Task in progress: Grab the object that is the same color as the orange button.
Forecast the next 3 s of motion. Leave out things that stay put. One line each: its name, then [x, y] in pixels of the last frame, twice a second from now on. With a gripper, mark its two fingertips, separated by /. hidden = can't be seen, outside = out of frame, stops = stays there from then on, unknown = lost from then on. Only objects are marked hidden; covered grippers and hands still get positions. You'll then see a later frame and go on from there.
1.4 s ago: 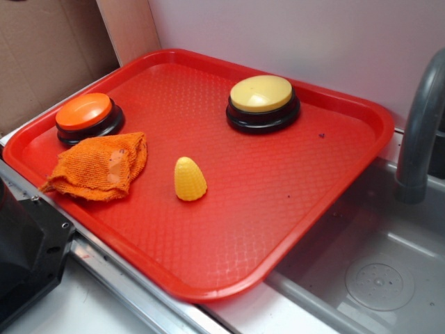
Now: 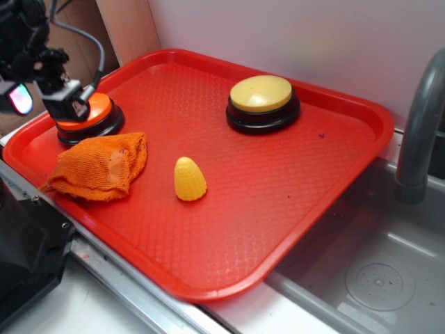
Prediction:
orange cloth: [99, 166] [98, 168] [102, 170] [98, 162] [97, 125] [98, 83] [98, 41]
robot's right gripper: [32, 117]/[78, 122] [61, 152]/[102, 162] [94, 173]/[124, 181] [93, 165]/[114, 173] [73, 115]/[85, 122] [68, 54]/[78, 59] [97, 18]/[108, 22]

